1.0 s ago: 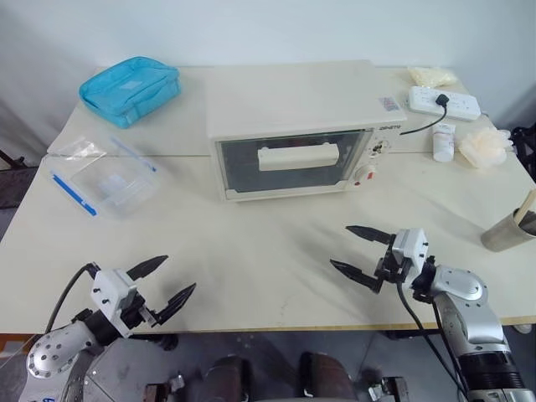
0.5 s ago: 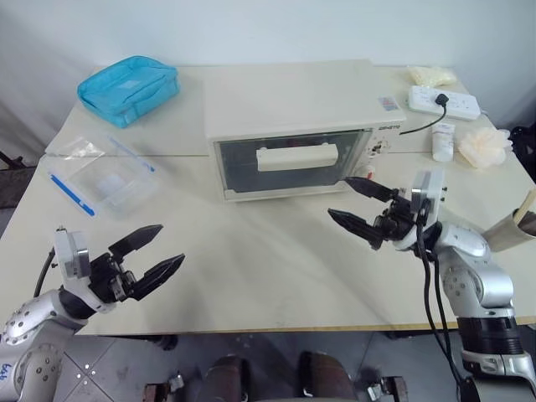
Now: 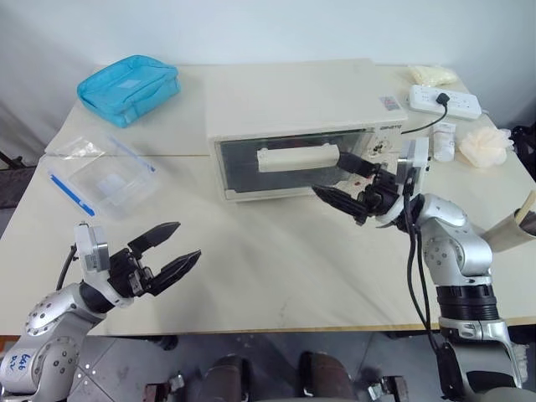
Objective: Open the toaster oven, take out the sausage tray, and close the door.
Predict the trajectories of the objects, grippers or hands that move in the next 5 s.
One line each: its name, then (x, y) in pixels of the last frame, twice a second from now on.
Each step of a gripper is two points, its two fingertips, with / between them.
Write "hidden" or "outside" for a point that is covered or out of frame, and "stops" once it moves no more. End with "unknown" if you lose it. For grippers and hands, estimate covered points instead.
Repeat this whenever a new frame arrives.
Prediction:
glass toaster oven door with white handle: (292, 164) (298, 193) (296, 193) (302, 215) (291, 227) (287, 230) (284, 229) (279, 228) (279, 227) (289, 226) (292, 224)
ribbed metal tray: hidden (281, 142) (278, 142) (290, 144) (278, 143) (273, 144) (270, 146) (266, 147) (267, 158) (285, 184) (288, 204)
red sausage: hidden (294, 138) (292, 138) (304, 140) (292, 139) (287, 139) (284, 140) (279, 140) (280, 151) (299, 178) (305, 191)
left gripper: (181, 223)/(202, 250) (171, 193)/(185, 209) (225, 176)/(227, 178) (250, 202)/(252, 204) (252, 232)/(253, 234) (192, 214)/(212, 235) (200, 190)/(224, 216) (219, 166)/(240, 192) (225, 156)/(245, 181) (219, 176)/(237, 194) (226, 206)/(234, 210)
right gripper: (330, 154)/(312, 186) (329, 201)/(315, 245) (327, 203)/(312, 246) (353, 237)/(335, 273) (395, 197)/(365, 234) (291, 157)/(283, 164) (276, 156)/(272, 161) (263, 158)/(262, 162) (261, 172)/(261, 176) (278, 207)/(280, 212) (286, 227)/(288, 232)

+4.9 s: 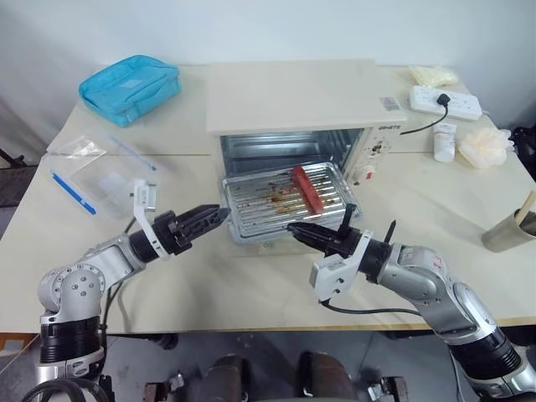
glass toaster oven door with white handle: (292, 224) (292, 224) (292, 224) (292, 224) (292, 224) (292, 204) (292, 163) (292, 163) (305, 162) (305, 162) (300, 162)
ribbed metal tray: (291, 202) (281, 208) (271, 213) (208, 246) (158, 249) (144, 244) (170, 254) (242, 263) (291, 255) (292, 260) (289, 261)
red sausage: (308, 190) (296, 195) (284, 203) (225, 234) (175, 233) (161, 226) (187, 236) (260, 255) (307, 258) (338, 263) (332, 263)
left gripper: (220, 205)/(230, 209) (244, 209)/(244, 213) (229, 222)/(228, 225) (171, 264)/(171, 268) (134, 280)/(136, 284) (124, 278)/(127, 282) (141, 283)/(144, 287) (200, 268)/(200, 272) (252, 247)/(250, 250) (256, 243)/(254, 247) (154, 237)/(173, 265)
right gripper: (287, 225)/(290, 230) (282, 230)/(285, 238) (297, 228)/(299, 246) (352, 226)/(349, 243) (359, 234)/(358, 239) (353, 208)/(353, 210) (350, 172)/(349, 175) (384, 240)/(375, 271) (402, 262)/(384, 302) (394, 256)/(374, 297) (391, 245)/(379, 290)

